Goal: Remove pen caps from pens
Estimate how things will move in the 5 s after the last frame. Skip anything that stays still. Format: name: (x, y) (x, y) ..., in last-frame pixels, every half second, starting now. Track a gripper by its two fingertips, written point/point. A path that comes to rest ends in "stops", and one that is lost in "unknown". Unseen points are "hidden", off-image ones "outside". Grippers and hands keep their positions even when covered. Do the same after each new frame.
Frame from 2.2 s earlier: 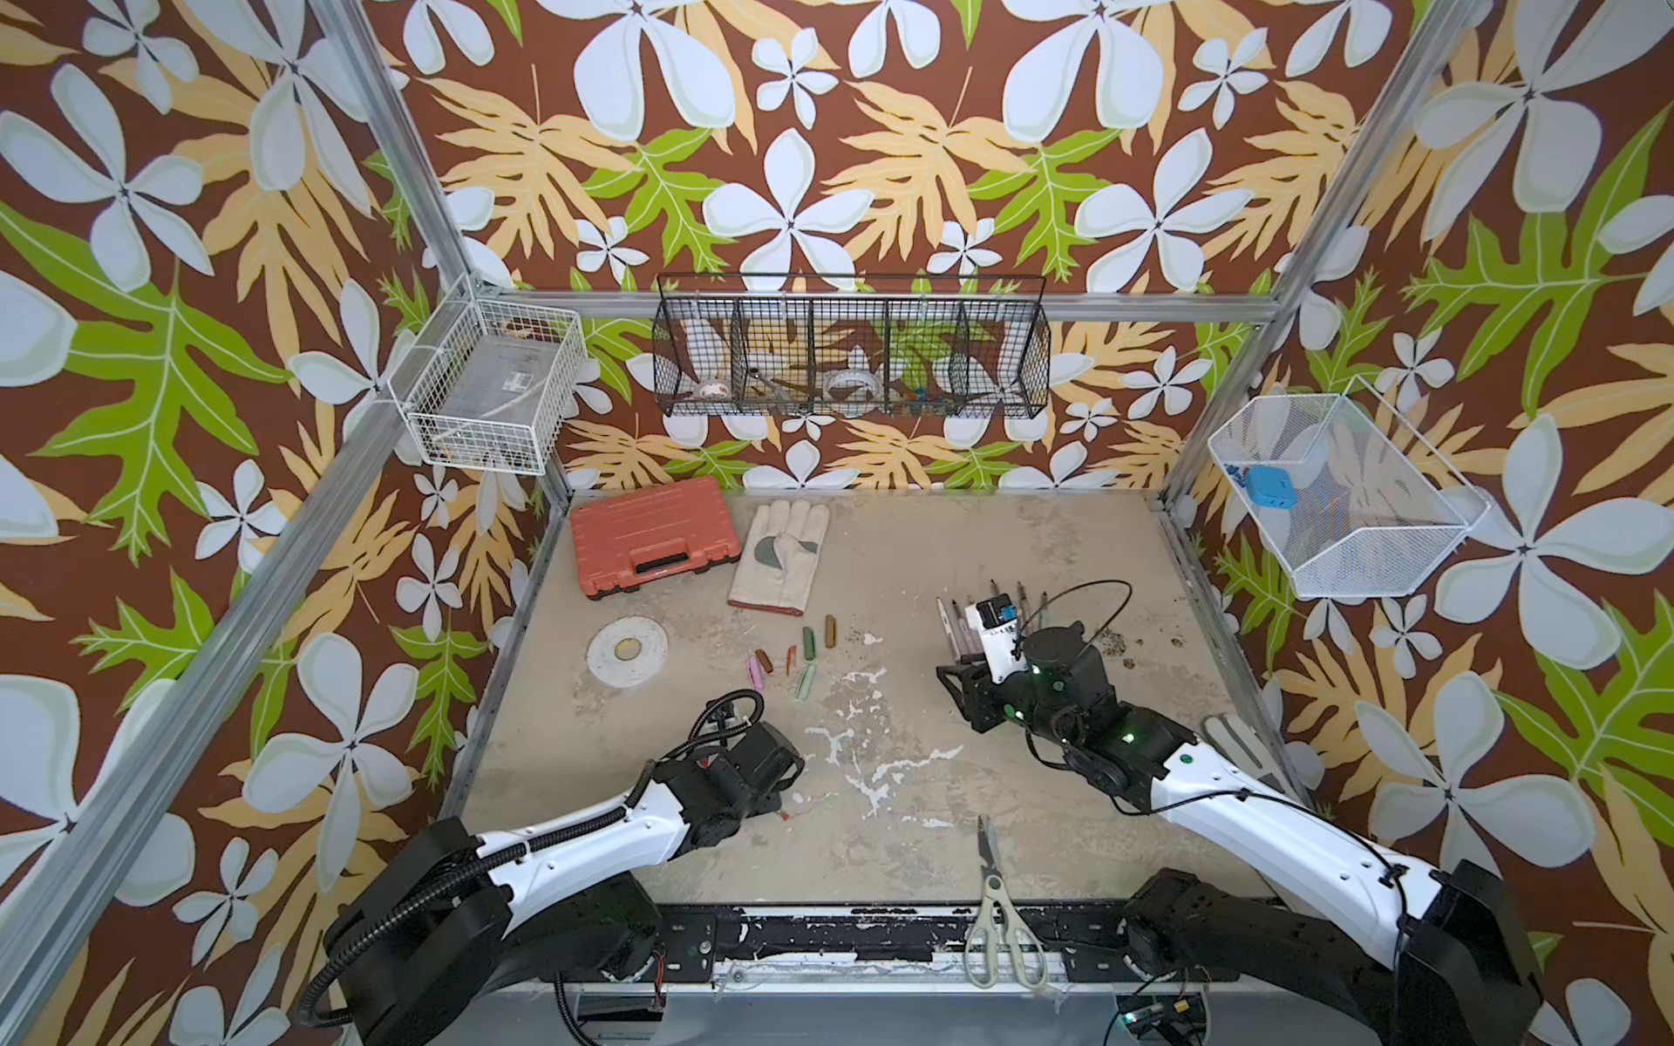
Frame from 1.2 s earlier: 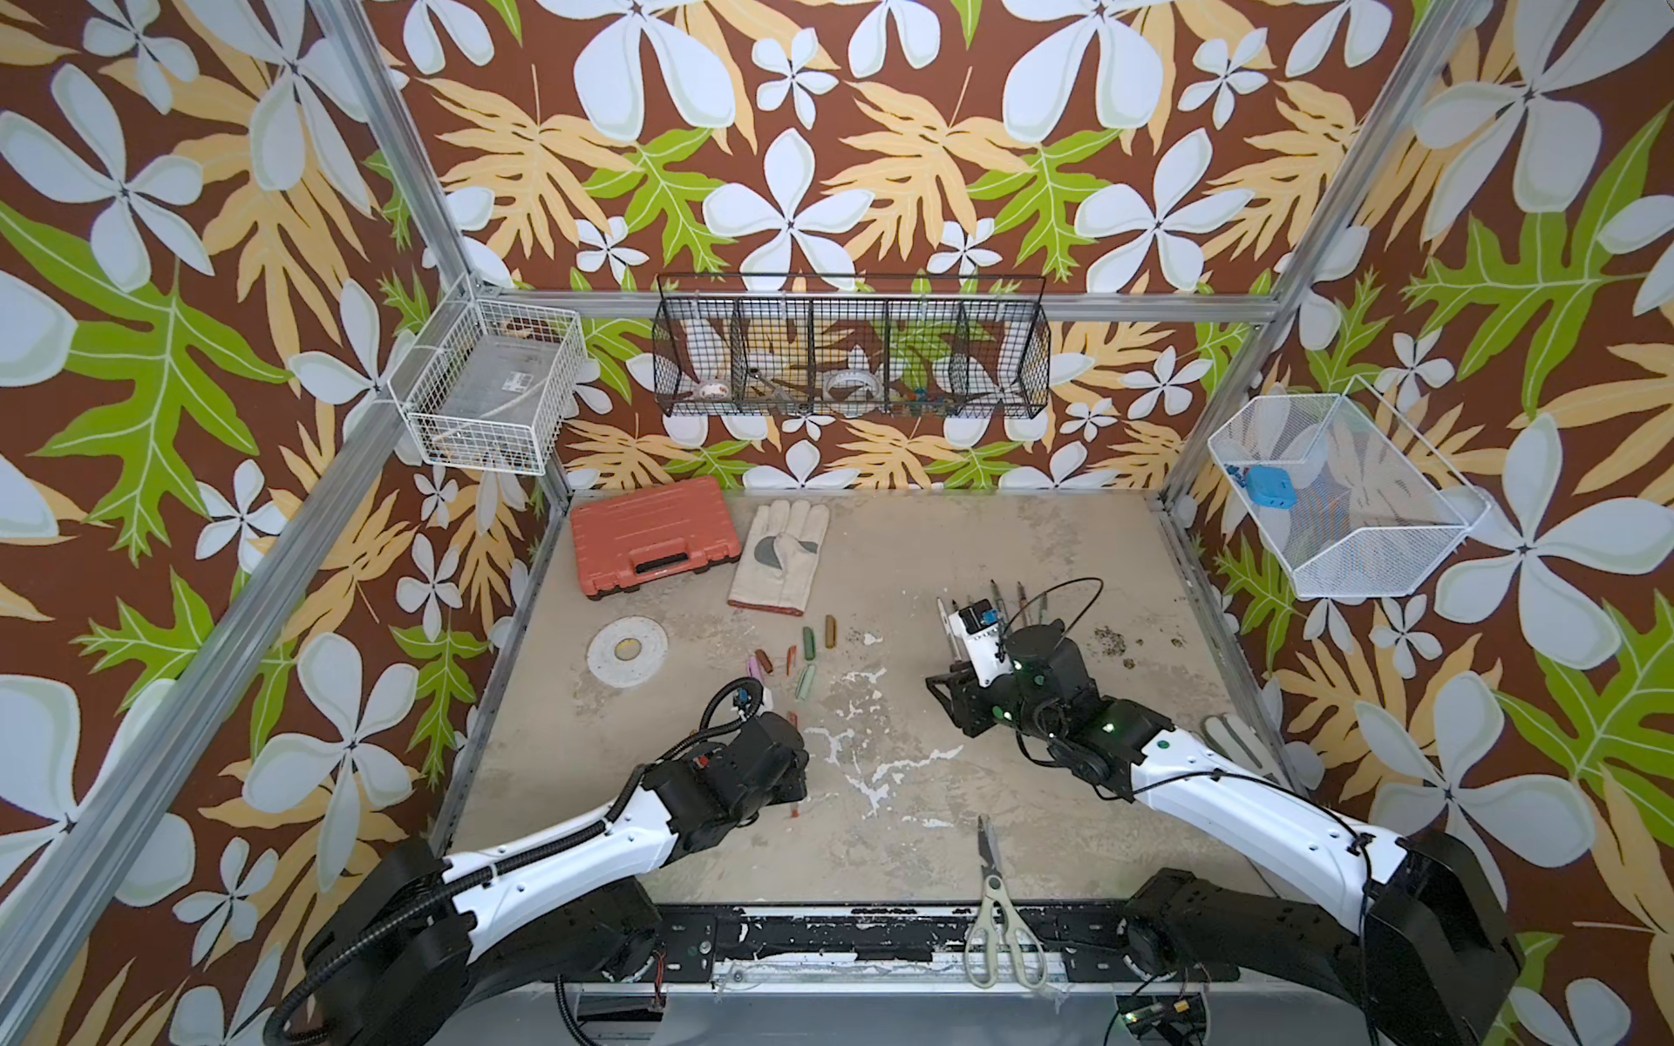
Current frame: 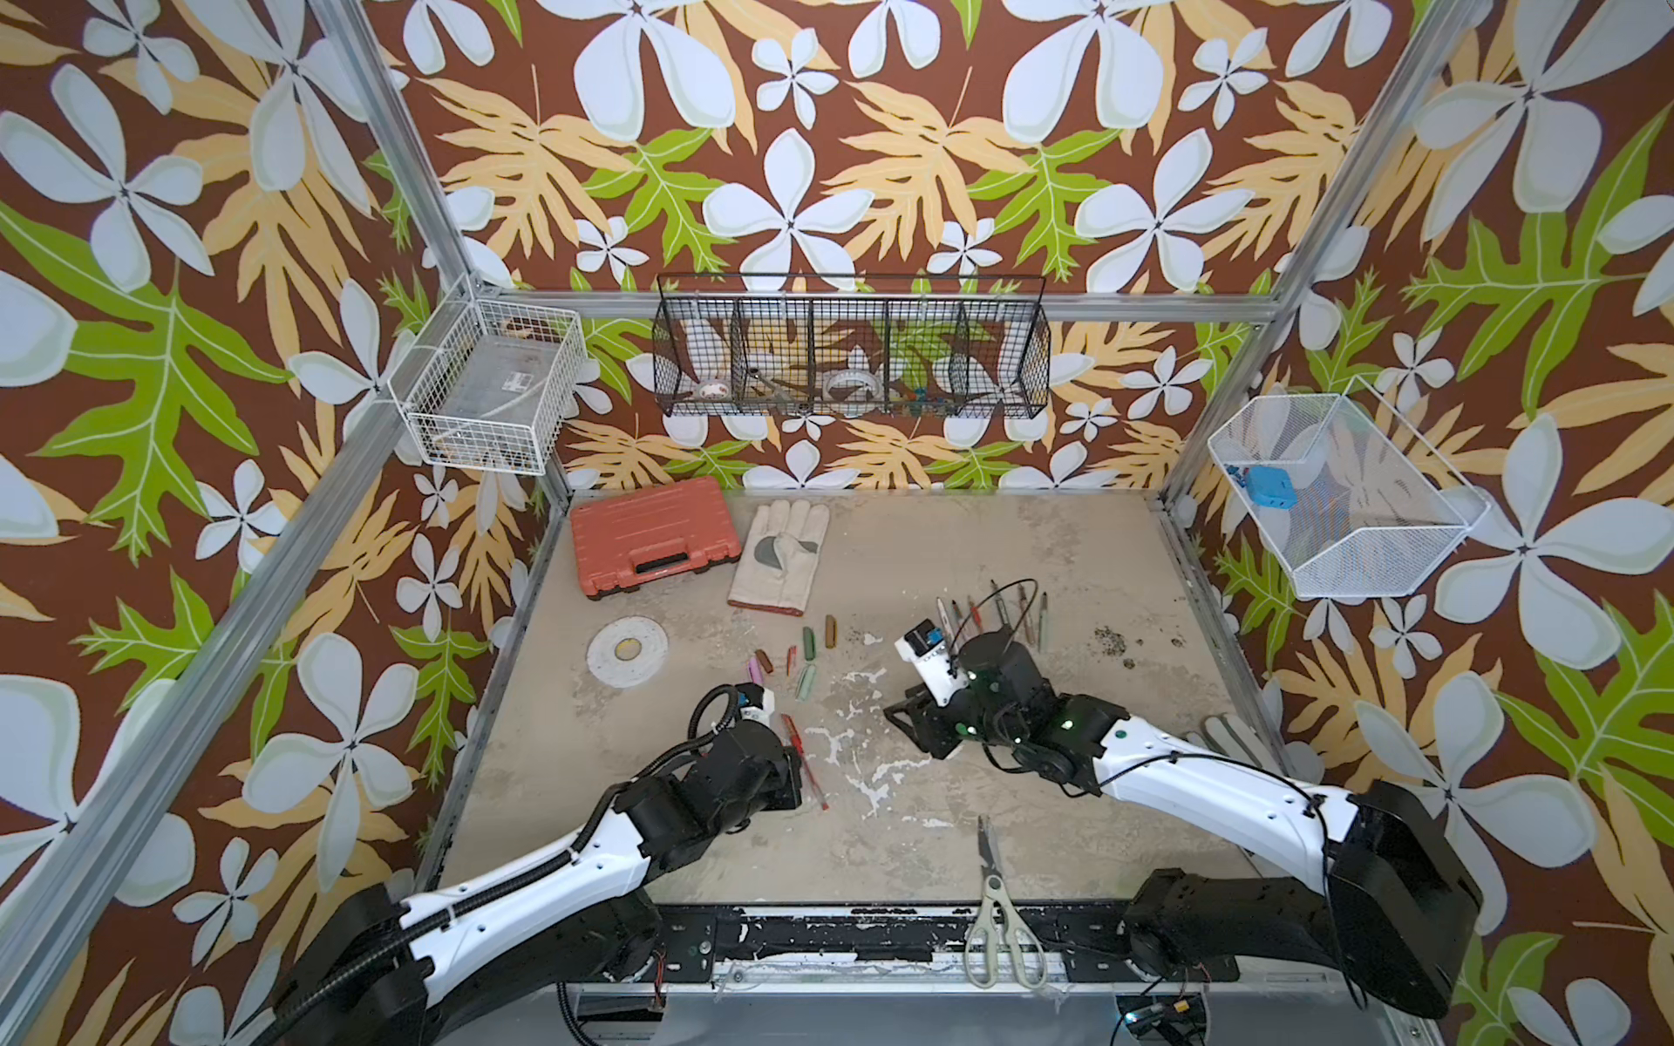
red pen: (803, 761) (803, 761) hidden hidden hidden (867, 699) (884, 653) (870, 662) (865, 673) (861, 687) (843, 698)
clear red pen cap: (790, 727) (790, 727) hidden hidden hidden (850, 669) (864, 620) (847, 630) (840, 643) (835, 658) (833, 662)
robot's left gripper: (796, 762)/(799, 762) (742, 749)/(762, 743) (740, 743)/(762, 737) (742, 742)/(765, 736) (744, 737)/(768, 731) (772, 689)/(802, 684) (803, 645)/(830, 644) (821, 642)/(844, 648) (824, 639)/(844, 645) (824, 639)/(840, 644) (839, 647)/(842, 649)
robot's right gripper: (885, 714)/(904, 698) (816, 789)/(835, 770) (805, 790)/(822, 777) (808, 780)/(819, 771) (825, 773)/(827, 771) (884, 712)/(885, 711) (890, 670)/(891, 670) (878, 679)/(878, 678) (871, 693)/(872, 692) stops

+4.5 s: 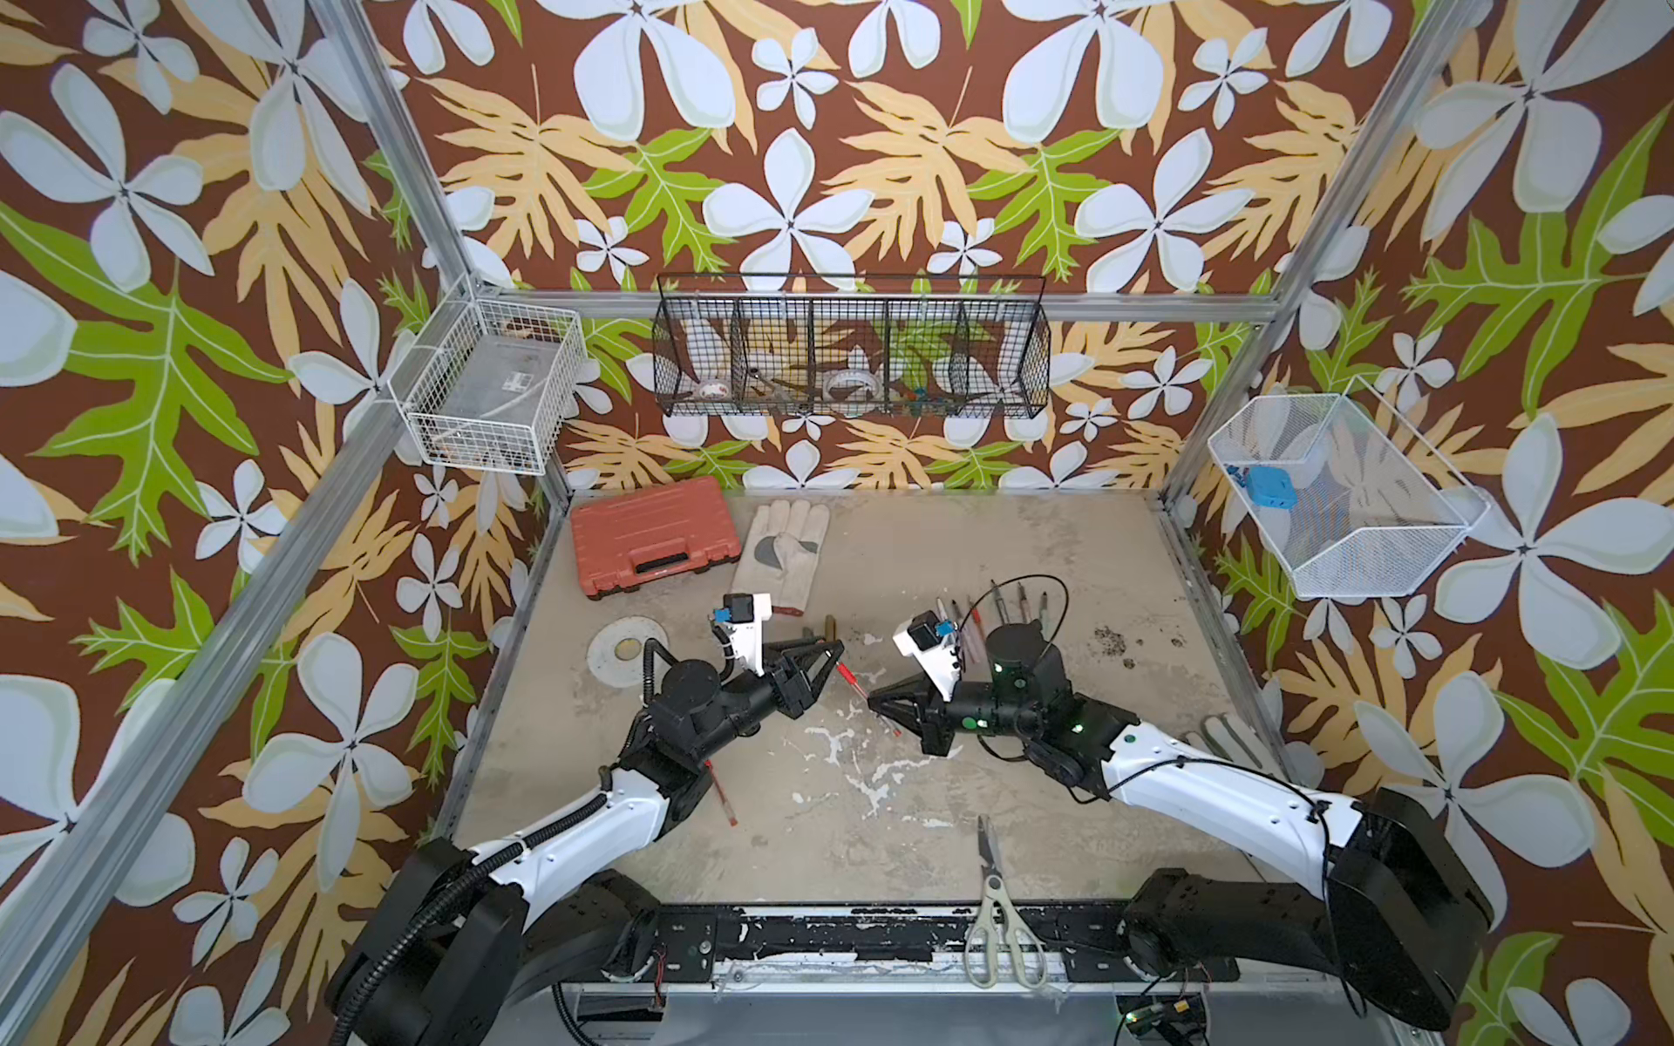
red pen: (861, 688) (842, 699) (841, 715) (851, 730) (856, 728) (859, 730) (859, 731) (856, 730) (851, 727) (844, 727) (868, 713)
robot's left gripper: (825, 640)/(840, 644) (839, 647)/(841, 648) (844, 653)/(846, 655) (861, 671)/(863, 674) (863, 672)/(864, 676) (857, 655)/(867, 670) (862, 671)/(865, 676) (847, 666)/(849, 669) (825, 663)/(829, 665) (819, 668)/(823, 670) (791, 644)/(794, 645)
robot's right gripper: (869, 703)/(870, 702) (866, 705)/(866, 704) (862, 716)/(871, 695) (844, 734)/(848, 718) (839, 728)/(839, 727) (842, 728)/(842, 726) (844, 734)/(845, 732) (845, 725)/(846, 723) (832, 722)/(833, 720) (823, 733)/(824, 732) (842, 735)/(843, 734)

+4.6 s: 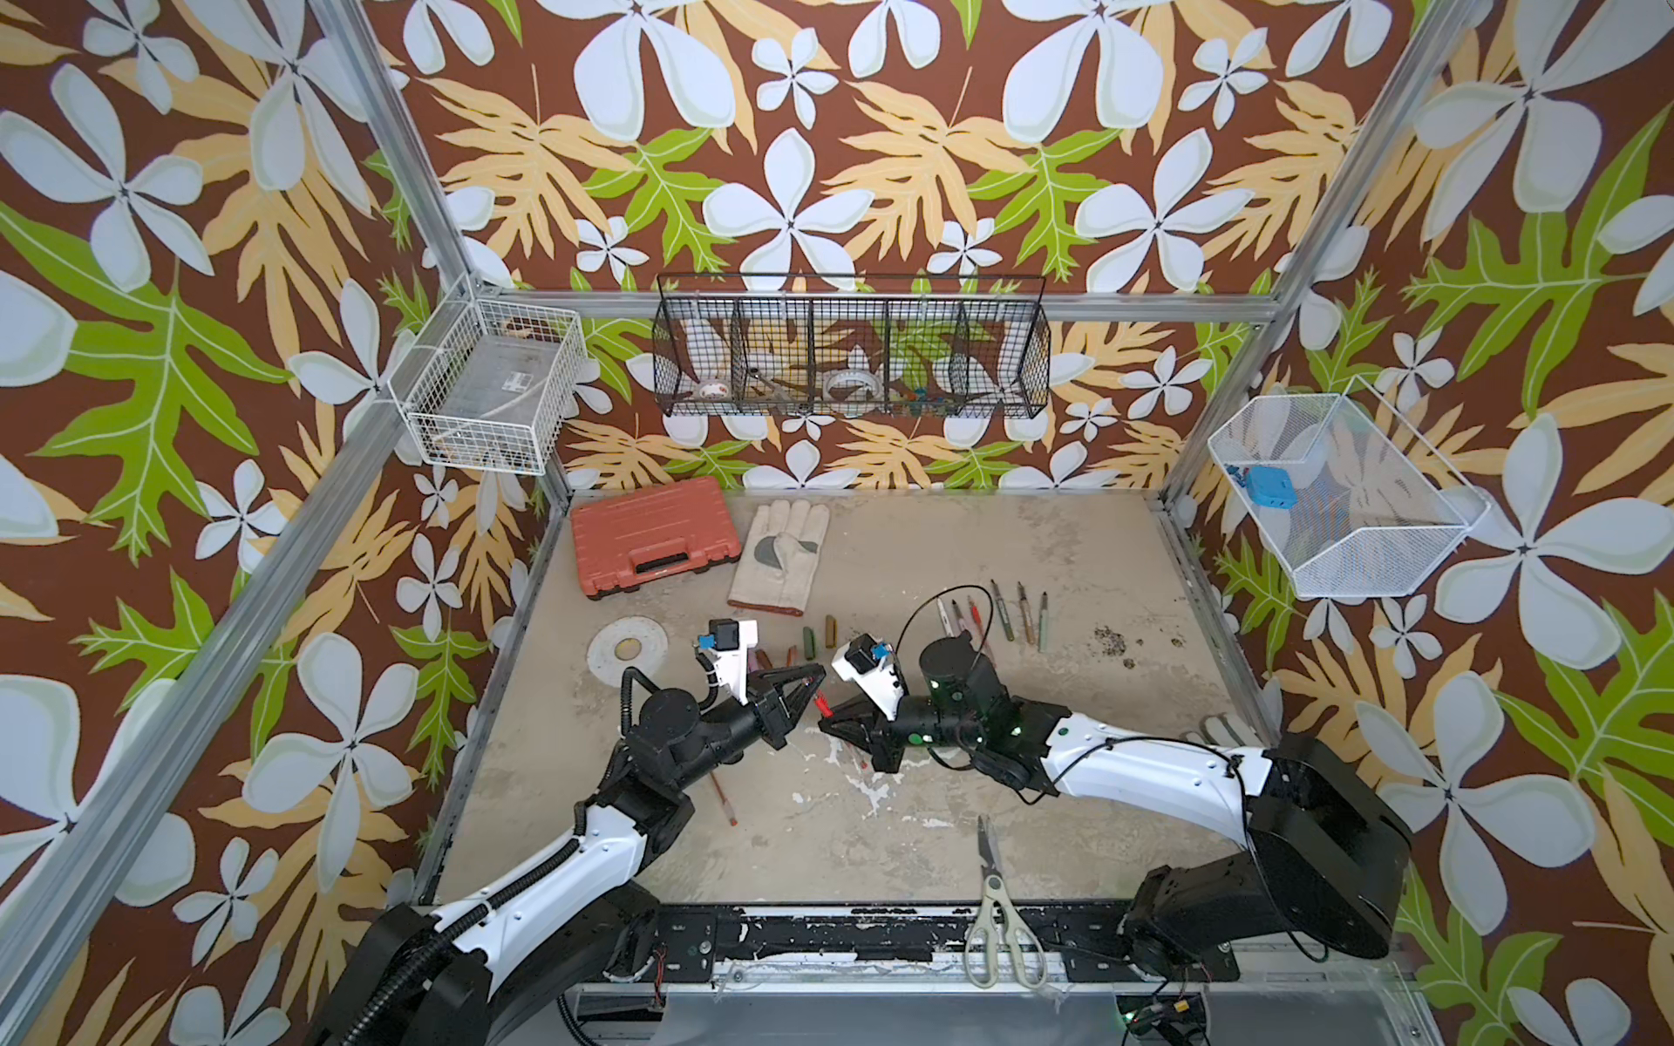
red pen: (842, 727) (874, 710) (907, 692) (939, 675) (958, 667) (970, 664) (981, 663) (989, 662) (990, 663) (990, 663) (973, 674)
robot's left gripper: (816, 665)/(819, 667) (790, 644)/(794, 645) (791, 644)/(796, 644) (780, 646)/(785, 645) (775, 661)/(781, 659) (774, 678)/(779, 676) (773, 682)/(778, 680) (775, 683)/(781, 681) (772, 684)/(785, 680) (762, 672)/(788, 666) (782, 659)/(810, 658)
robot's right gripper: (822, 729)/(822, 727) (849, 728)/(850, 726) (889, 695)/(890, 693) (923, 668)/(924, 667) (942, 657)/(944, 657) (955, 654)/(957, 654) (964, 652)/(966, 651) (979, 663)/(980, 663) (980, 667)/(982, 666) stops

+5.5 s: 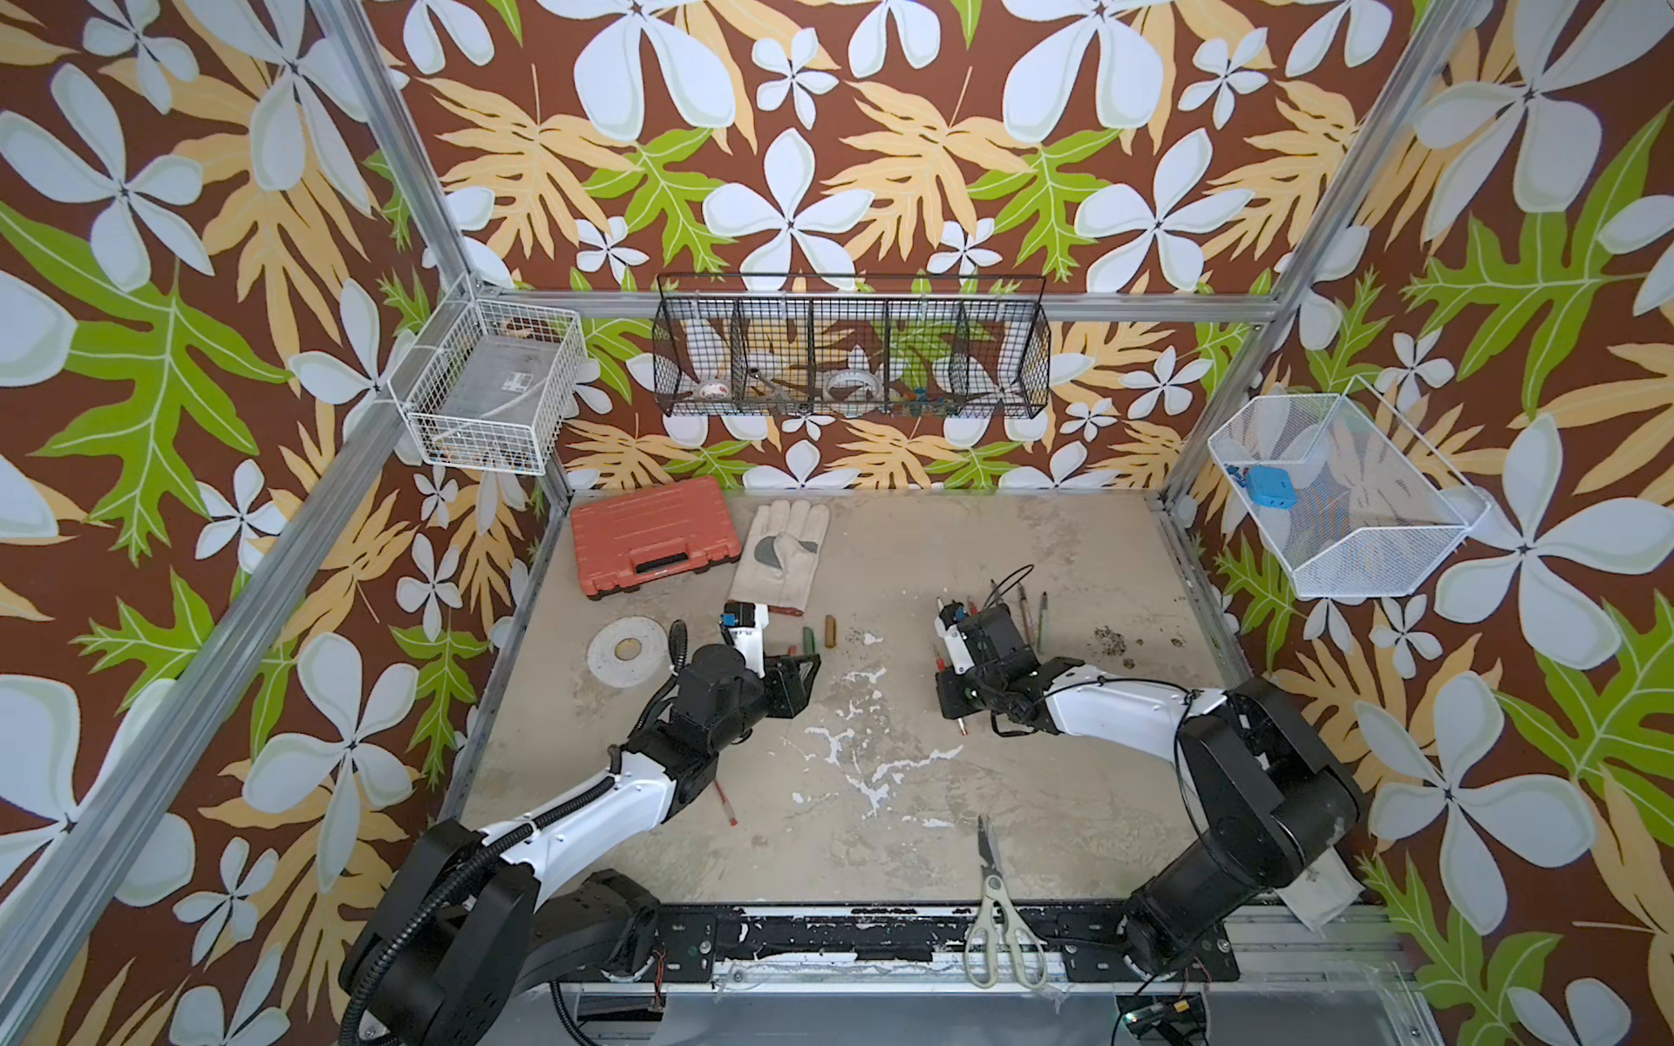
red pen: (711, 779) (711, 779) (711, 779) (711, 779) (711, 779) (711, 779) (711, 779) (728, 754) (758, 703) (821, 672) (865, 662)
clear red pen cap: hidden hidden hidden hidden hidden hidden hidden hidden (748, 664) (820, 633) (873, 623)
robot's left gripper: (791, 660)/(819, 660) (791, 658)/(819, 658) (787, 655)/(815, 655) (721, 686)/(750, 675) (695, 753)/(728, 734) (694, 771)/(722, 752) (697, 782)/(713, 771) (703, 769)/(709, 766) (754, 690)/(759, 688) (825, 628)/(829, 628) (874, 659)/(877, 661)
robot's right gripper: (940, 686)/(942, 686) (939, 685)/(946, 683) (946, 673)/(961, 669) (955, 655)/(974, 650) (952, 657)/(970, 651) (927, 677)/(941, 669) (930, 673)/(945, 665) (932, 673)/(947, 664) (920, 683)/(933, 673) (904, 692)/(915, 680) (896, 701)/(906, 686)

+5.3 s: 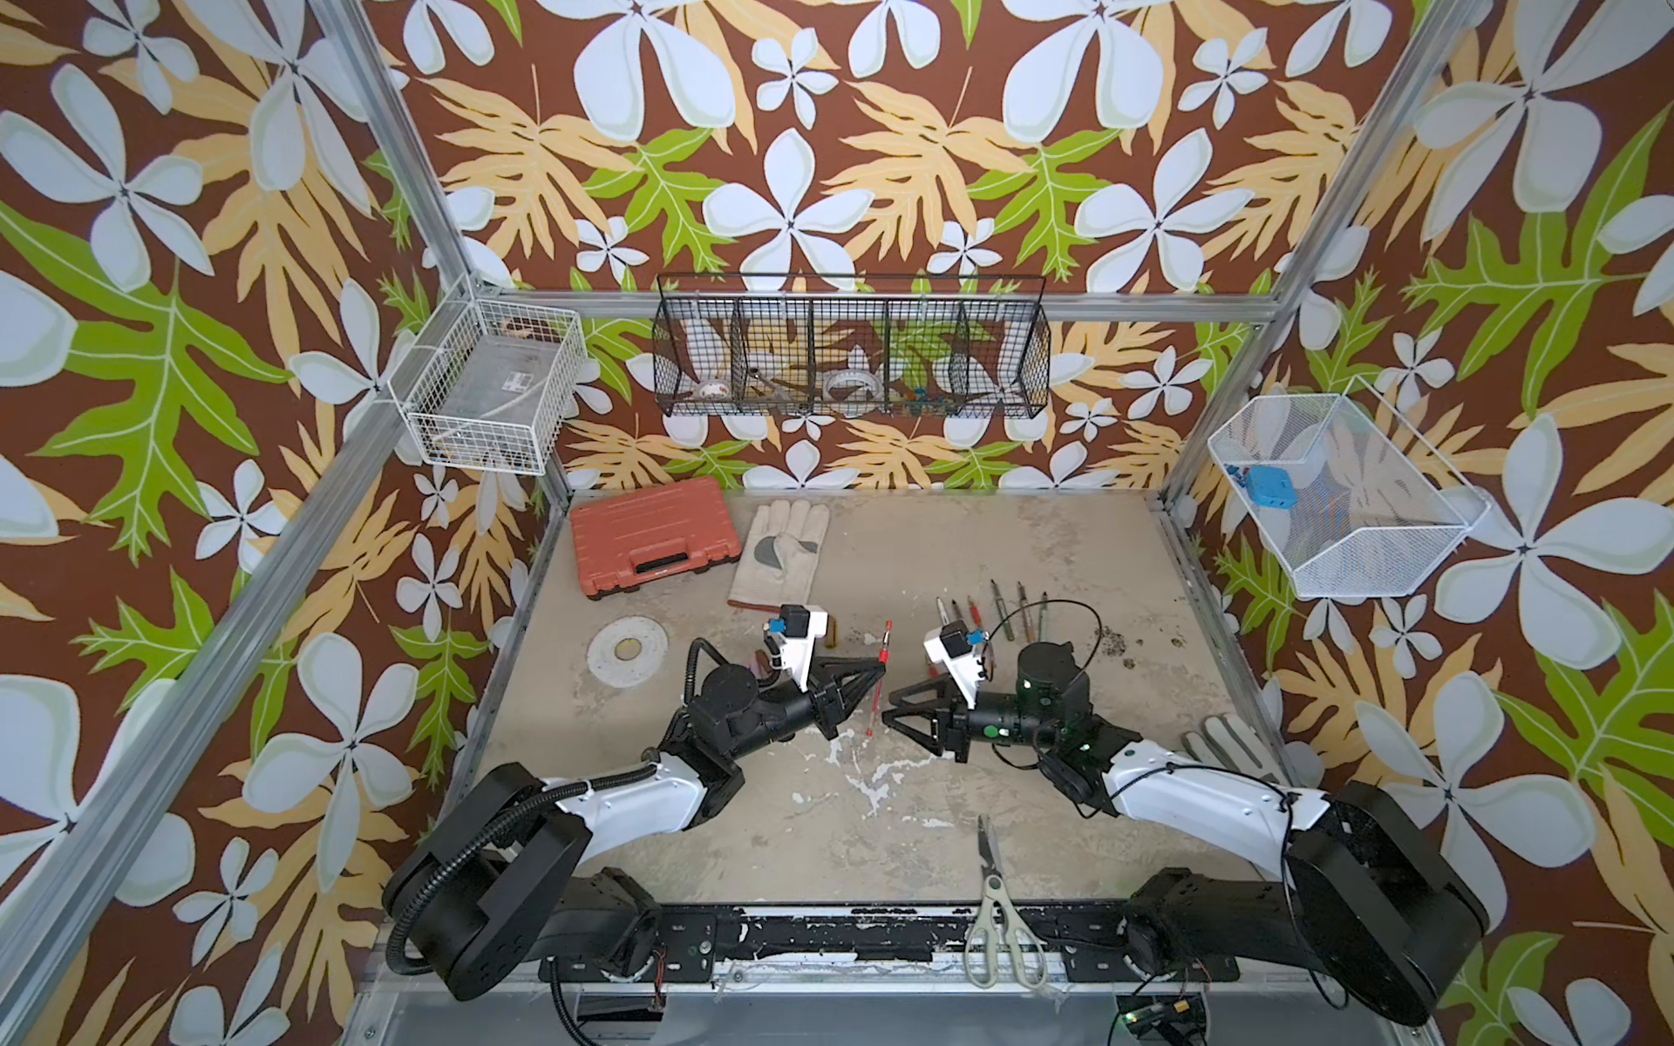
red pen: (876, 675) (887, 693) (878, 699) (871, 710) (868, 715) (867, 717) (869, 721) (883, 728) (878, 723) (872, 718) (865, 716)
clear red pen cap: (887, 635) (900, 651) (883, 657) (871, 666) (867, 672) (865, 676) (865, 682) (871, 689) (861, 685) (850, 681) (838, 681)
robot's left gripper: (880, 665)/(883, 668) (893, 677)/(896, 680) (879, 664)/(897, 683) (846, 642)/(870, 657) (856, 651)/(870, 660) (858, 655)/(862, 658) (869, 672)/(873, 675) (878, 680)/(881, 685) (864, 669)/(868, 672) (846, 662)/(850, 665) (832, 664)/(836, 667)
robot's right gripper: (884, 717)/(890, 700) (879, 718)/(882, 709) (878, 714)/(878, 713) (865, 726)/(865, 725) (862, 729)/(862, 728) (864, 727)/(864, 726) (864, 738)/(869, 721) (865, 730)/(866, 730) (861, 721)/(862, 719) stops

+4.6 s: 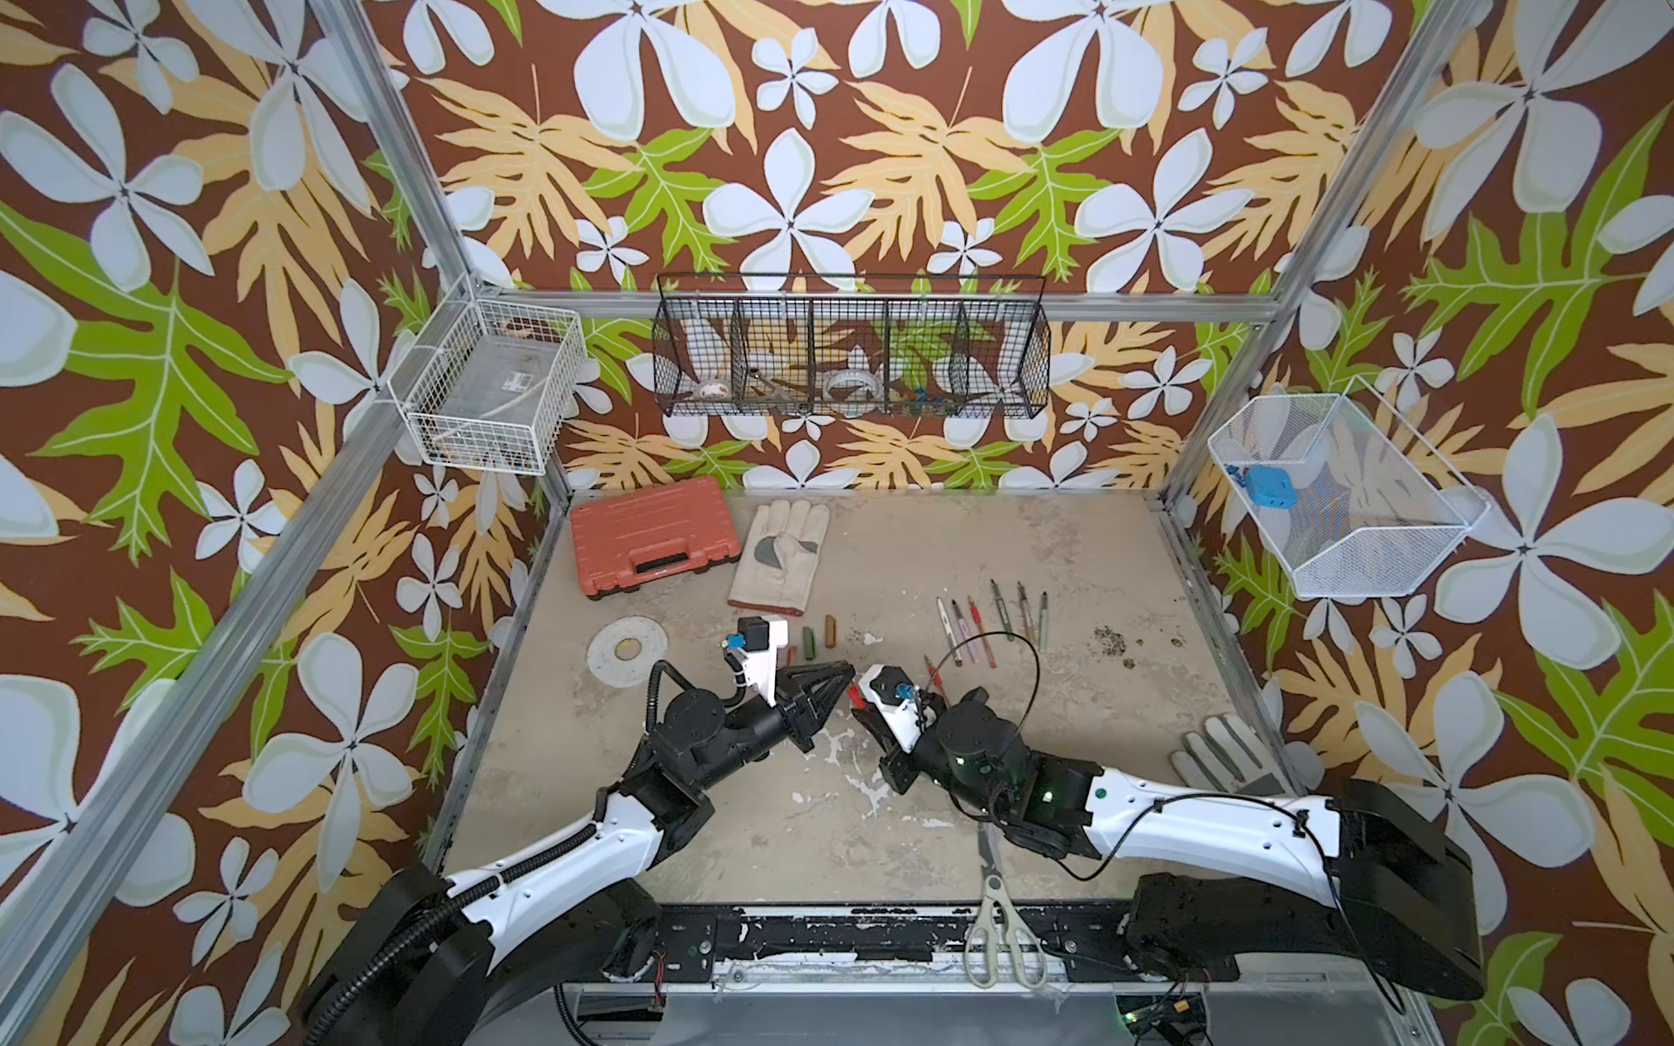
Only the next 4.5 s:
red pen: (871, 717) (863, 716) (855, 715) (843, 707) (824, 688) (810, 674) (848, 696) (893, 722) stops
clear red pen cap: (847, 680) (835, 681) (823, 682) (809, 677) (792, 662) (777, 650) (822, 665) (875, 683) hidden (824, 651)
robot's left gripper: (844, 663)/(848, 666) (829, 664)/(833, 666) (819, 664)/(822, 666) (811, 668)/(815, 670) (803, 666)/(807, 667) (771, 638)/(775, 639) (842, 653)/(847, 656) (881, 675)/(884, 678) (875, 674)/(879, 678) (842, 659)/(845, 662)

